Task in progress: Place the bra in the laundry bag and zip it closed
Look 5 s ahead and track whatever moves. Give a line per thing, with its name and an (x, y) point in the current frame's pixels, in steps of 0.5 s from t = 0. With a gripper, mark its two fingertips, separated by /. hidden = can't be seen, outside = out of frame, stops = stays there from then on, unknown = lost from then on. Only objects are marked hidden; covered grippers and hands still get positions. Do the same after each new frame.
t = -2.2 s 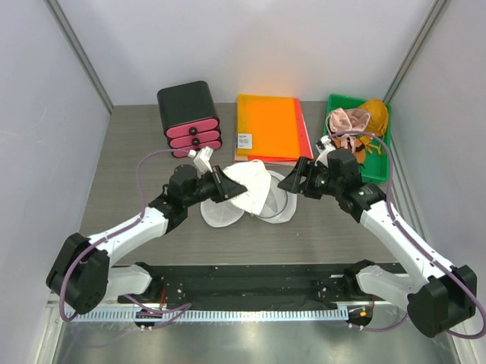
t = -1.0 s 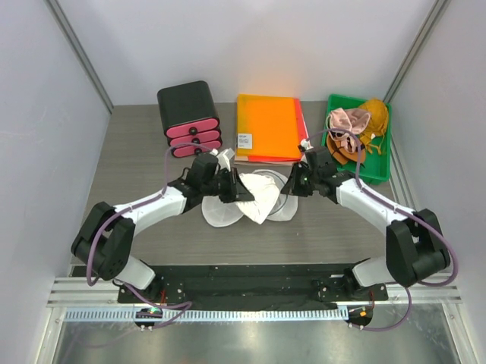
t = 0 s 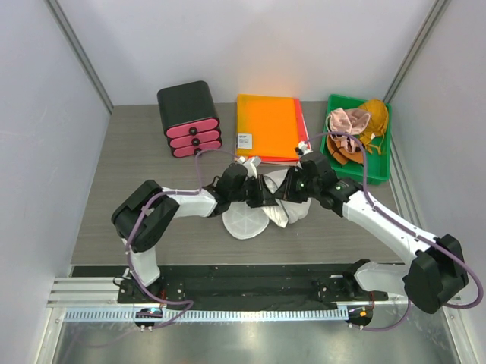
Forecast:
white mesh laundry bag: (267, 206) (267, 209) (277, 209) (278, 210) (268, 215) (259, 216) stops
robot's left gripper: (277, 202)/(279, 202) (271, 206)/(272, 206) (287, 203)/(288, 203) (287, 202)/(288, 202) (286, 203)/(287, 203) (279, 210)/(280, 210) (272, 210)/(279, 211) (250, 212)/(271, 214) (208, 216)/(231, 211) (196, 231)/(213, 219) (211, 217)/(211, 217)
robot's right gripper: (275, 196)/(275, 196) (279, 201)/(280, 201) (277, 202)/(292, 204) (321, 187)/(338, 194) (325, 190)/(330, 192) (302, 213)/(307, 215) (305, 205)/(313, 207) (299, 199)/(310, 200) (271, 202)/(291, 198) (250, 209)/(271, 202) (256, 208)/(271, 203)

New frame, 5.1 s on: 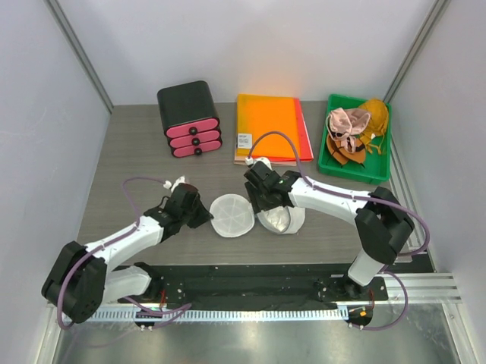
white bra: (276, 214) (276, 211) (277, 207) (277, 201) (285, 199) (292, 199) stops
white mesh laundry bag: (258, 213) (263, 205) (264, 201) (266, 198) (270, 200) (273, 203) stops
pink satin bra: (347, 125) (347, 125) (347, 125) (347, 125) (347, 125) (347, 125) (347, 125) (347, 125) (346, 126) (348, 122) (361, 102)
robot's left gripper: (211, 216)/(211, 216) (221, 192)/(222, 191) (228, 188)/(228, 188) (228, 185)/(229, 185) (222, 198)/(223, 198) (217, 197)/(232, 193) (225, 201)/(240, 198) (228, 201)/(242, 198) (230, 201)/(243, 199) stops
robot's right gripper: (257, 208)/(271, 203) (267, 203)/(268, 203) (263, 203)/(271, 201) (255, 194)/(275, 192) (325, 138)/(344, 149) (363, 125)/(377, 141) (381, 106)/(392, 119) (367, 108)/(379, 118) (362, 118)/(368, 123) (361, 115)/(362, 116) (380, 83)/(380, 83)

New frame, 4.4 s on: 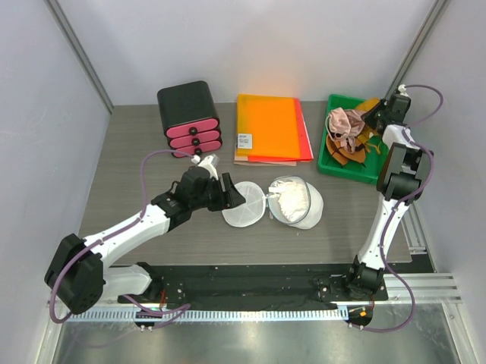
pink satin bra: (345, 126) (359, 106) (346, 96) (278, 124) (192, 188) (184, 214) (190, 211) stops
robot's left gripper: (231, 202)/(244, 199) (233, 202)/(246, 200) (229, 196)/(244, 193) (181, 180)/(198, 172) (124, 190)/(136, 179) (153, 196)/(168, 187) (173, 202)/(182, 196) (183, 204)/(186, 201) (190, 199)/(193, 197) (186, 200)/(196, 190) (201, 209)/(218, 206)
robot's right gripper: (361, 116)/(363, 118) (373, 93)/(374, 93) (375, 65)/(375, 66) (300, 88)/(300, 88) (196, 160)/(196, 160) (195, 186)/(196, 186) (204, 175)/(204, 175) (205, 179)/(206, 178) (199, 180)/(199, 180) (204, 183)/(205, 183) (205, 179)/(206, 179)

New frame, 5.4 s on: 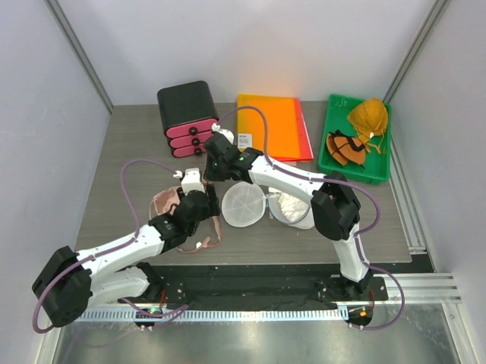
pink satin bra: (185, 209) (193, 203) (195, 198) (187, 201) (183, 203) (182, 205) (181, 206) (180, 206) (183, 203) (192, 207) (193, 208)
robot's left gripper: (200, 200)/(217, 198) (214, 195)/(214, 195) (201, 184)/(201, 184) (193, 184)/(193, 184) (156, 200)/(168, 188) (156, 210)/(174, 192) (160, 211)/(172, 197) (162, 230)/(171, 218) (173, 226)/(178, 220) (202, 222)/(204, 220) (172, 212)/(189, 193)
robot's right gripper: (205, 177)/(206, 177) (209, 177)/(219, 178) (223, 147)/(242, 150) (222, 163)/(241, 165) (223, 171)/(241, 172) (221, 178)/(239, 178) (195, 216)/(209, 214) (194, 223)/(199, 222) (202, 214)/(202, 214) (204, 210)/(204, 210) (207, 209)/(207, 209)

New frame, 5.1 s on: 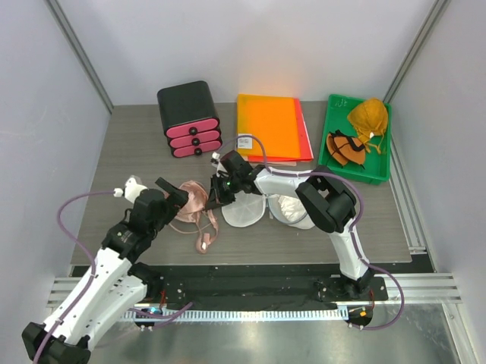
pink satin bra: (193, 208) (191, 208) (191, 208) (188, 209) (184, 209) (183, 208) (184, 205) (187, 198) (190, 190) (191, 188) (203, 186)
robot's left gripper: (168, 212)/(186, 193) (157, 221)/(173, 201) (166, 210)/(181, 193) (170, 213)/(183, 197) (177, 212)/(188, 197) (181, 209)/(189, 196) (187, 204)/(189, 200) (190, 194)/(190, 193) (193, 184)/(194, 184) (197, 186)/(197, 186) (197, 192)/(199, 186)
robot's right gripper: (207, 209)/(207, 209) (205, 211)/(206, 211) (204, 210)/(204, 210) (195, 222)/(196, 222) (193, 218)/(193, 218) (183, 220)/(183, 220) (192, 225)/(201, 226) (216, 194)/(232, 195) (204, 186)/(216, 192) (197, 178)/(205, 185) (202, 173)/(203, 173)

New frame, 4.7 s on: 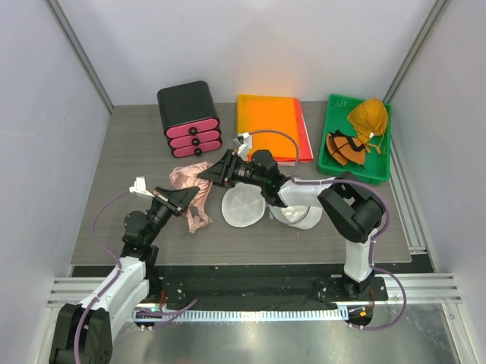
pink satin bra: (191, 188) (207, 186) (223, 183) (233, 180) (234, 182) (239, 187) (243, 198) (240, 204) (224, 183) (205, 158) (200, 157)
robot's left gripper: (197, 187)/(197, 187) (193, 192)/(197, 187) (187, 184)/(197, 181) (194, 178)/(199, 193) (228, 184)/(226, 206) (219, 197)/(217, 226) (208, 183)/(215, 212) (225, 180)/(225, 213) (227, 191)/(222, 225) (228, 184)/(227, 212) (233, 190)/(233, 207)
robot's right gripper: (199, 176)/(203, 179) (213, 167)/(214, 168) (232, 169)/(232, 169) (240, 168)/(240, 168) (243, 168)/(242, 168) (244, 172)/(244, 172) (252, 184)/(251, 184) (248, 193)/(248, 193) (231, 171)/(231, 171) (215, 149)/(215, 149) (209, 142)/(210, 141)

